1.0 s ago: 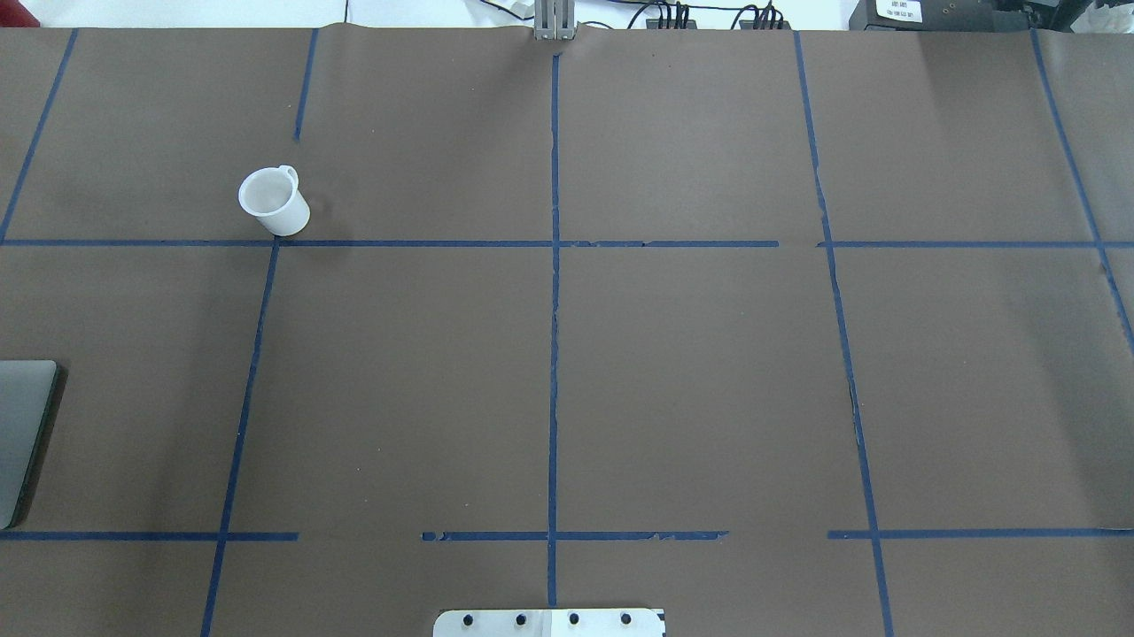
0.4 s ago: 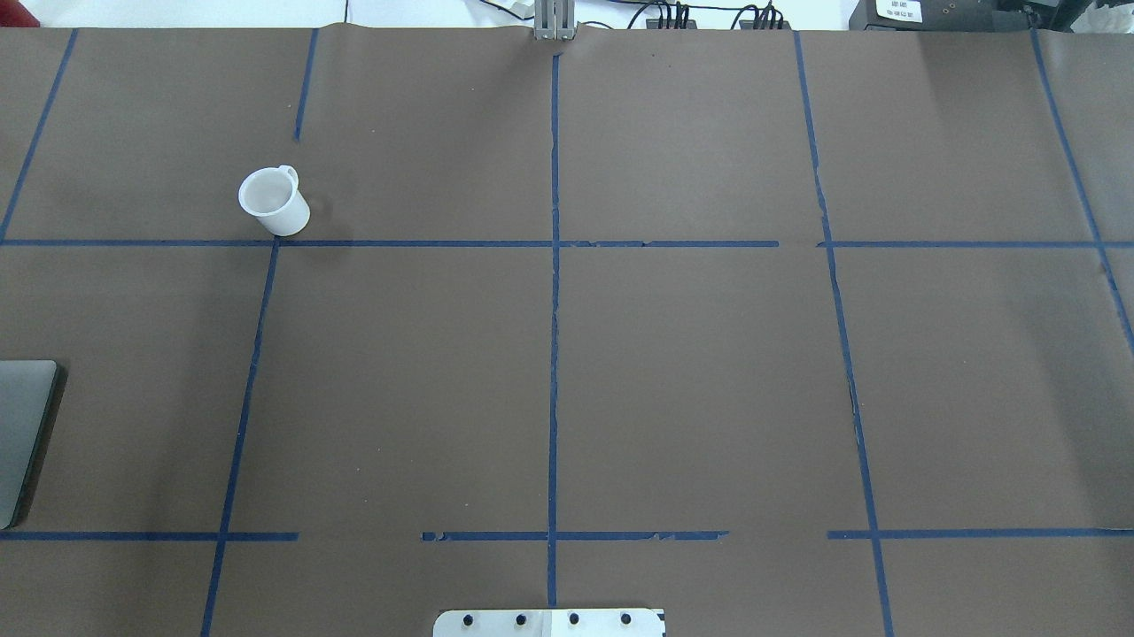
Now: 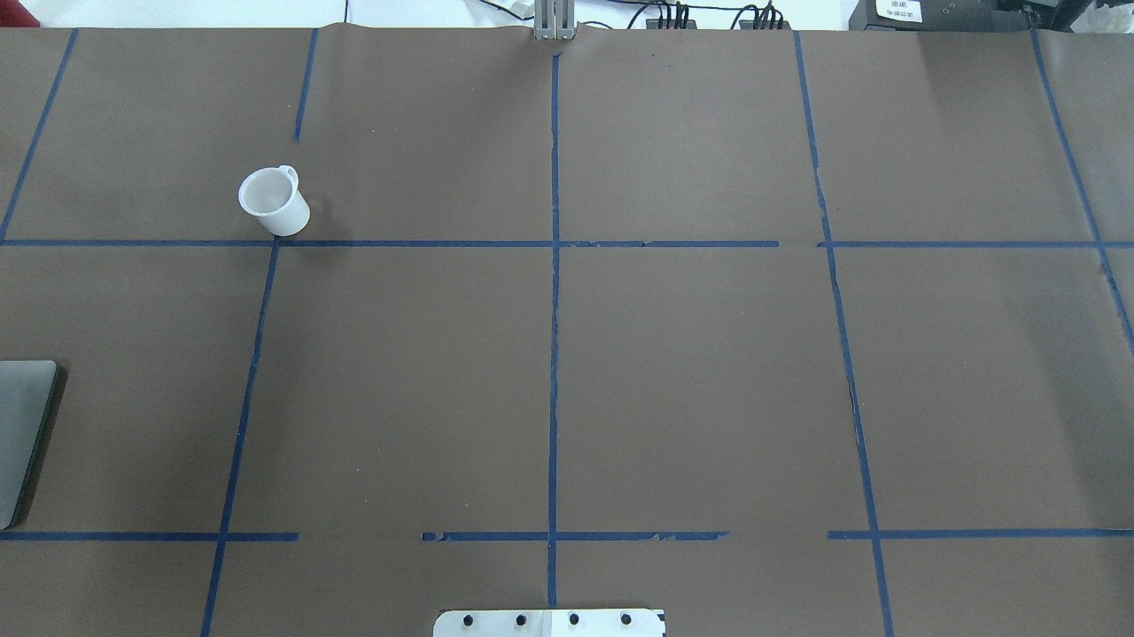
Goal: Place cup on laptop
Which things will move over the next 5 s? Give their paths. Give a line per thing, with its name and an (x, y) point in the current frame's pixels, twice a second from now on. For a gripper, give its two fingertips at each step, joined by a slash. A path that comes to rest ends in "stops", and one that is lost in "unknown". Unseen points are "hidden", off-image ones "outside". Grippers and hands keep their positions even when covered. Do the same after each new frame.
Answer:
white cup: (275, 202) (275, 202) (275, 202) (275, 202) (275, 202) (278, 203) (278, 192) (187, 160) hidden hidden hidden
robot's left gripper: outside outside/(9, 195) (147, 139)/(208, 146) (231, 144)/(289, 144) (263, 173)/(318, 174) (283, 187)/(315, 188) (294, 177)/(304, 178) (216, 141)/(227, 142) (55, 192)/(67, 194) outside outside

